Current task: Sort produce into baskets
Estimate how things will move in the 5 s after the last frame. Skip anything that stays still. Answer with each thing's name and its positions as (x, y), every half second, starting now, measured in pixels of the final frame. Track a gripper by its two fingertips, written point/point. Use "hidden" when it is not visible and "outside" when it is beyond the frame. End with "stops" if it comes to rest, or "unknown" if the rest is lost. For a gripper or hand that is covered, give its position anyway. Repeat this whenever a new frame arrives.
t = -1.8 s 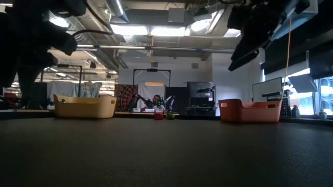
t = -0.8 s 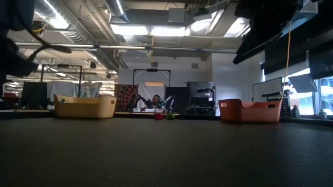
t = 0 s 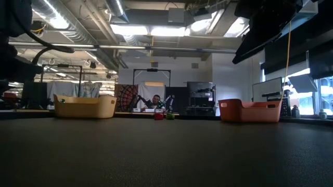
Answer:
red toy strawberry: hidden (17, 96) (101, 49) (148, 20) (164, 10) (169, 9) (169, 9) (174, 9) (220, 17) hidden hidden
left gripper: outside (15, 99)/(5, 101) (99, 55)/(95, 54) (147, 29)/(147, 26) (163, 22)/(165, 18) (168, 21)/(171, 17) (168, 21)/(171, 18) (164, 23)/(166, 20) (155, 35)/(157, 31) (151, 43)/(153, 39) (152, 43)/(154, 39)
right gripper: (236, 54)/(233, 63) (233, 51)/(231, 61) (206, 25)/(213, 36) (188, 12)/(199, 22) (173, 6)/(182, 14) (165, 3)/(172, 10) (165, 3)/(171, 9) (170, 4)/(174, 10) (213, 11)/(219, 18) outside outside

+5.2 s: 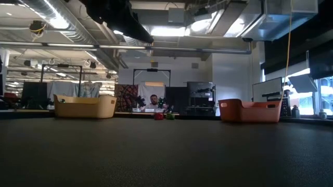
right gripper: outside outside outside outside outside outside (306, 84)/(310, 84) (309, 95)/(314, 95) (323, 111)/(327, 111) (331, 119)/(332, 118) (332, 118)/(332, 119)

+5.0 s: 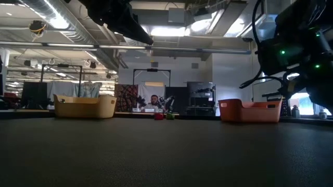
right gripper: (332, 118)/(332, 119) (332, 118)/(332, 119) (320, 96)/(325, 97) (330, 55)/(332, 56) outside outside outside outside outside outside (332, 94)/(332, 90)

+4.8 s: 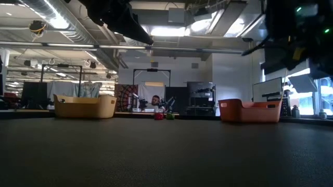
dark green toy cucumber: hidden hidden hidden hidden hidden hidden hidden (304, 102) (281, 93) (256, 92) (258, 95)
right gripper: (332, 86)/(332, 83) (332, 105)/(332, 101) (332, 109)/(332, 106) (332, 119)/(332, 118) (332, 122)/(332, 122) (332, 122)/(332, 123) (332, 117)/(332, 118) (305, 104)/(310, 104) (281, 95)/(285, 95) (254, 93)/(258, 93) (257, 96)/(260, 95)

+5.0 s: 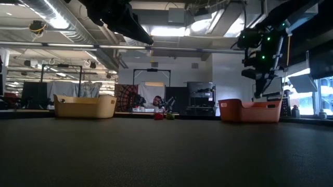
left gripper: (151, 45)/(153, 42) (151, 45)/(153, 42) (151, 45)/(153, 42) (151, 45)/(153, 42) (151, 45)/(153, 42) (151, 44)/(152, 39) (133, 22)/(137, 19) (123, 25)/(126, 23) (120, 29)/(124, 26) stops
right gripper: (257, 96)/(260, 95) (261, 106)/(265, 105) (262, 110)/(269, 110) (258, 103)/(266, 102) (251, 90)/(260, 88) (215, 66)/(224, 71) (191, 69)/(203, 75) (176, 87)/(187, 90) (167, 105)/(178, 107) (164, 112)/(176, 114) (167, 115)/(176, 118)

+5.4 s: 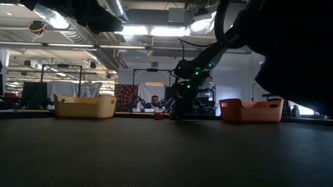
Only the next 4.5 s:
green toy pepper: (173, 116) (174, 104) (185, 94) (199, 83) (216, 84) (237, 94) hidden hidden hidden hidden
left gripper: (119, 31)/(123, 28) (119, 32)/(123, 29) (119, 32)/(123, 29) (120, 31)/(125, 29) (121, 32)/(125, 30) (122, 33)/(125, 31) (122, 35)/(126, 33) (123, 36)/(127, 34) (125, 35)/(129, 31) (126, 34)/(130, 28)
right gripper: (171, 116)/(176, 118) (172, 104)/(177, 106) (183, 94)/(187, 96) (197, 83)/(202, 85) (215, 84)/(219, 86) (237, 95)/(241, 96) (242, 101)/(248, 100) (240, 97)/(248, 95) (227, 77)/(236, 76) (200, 73)/(209, 76)

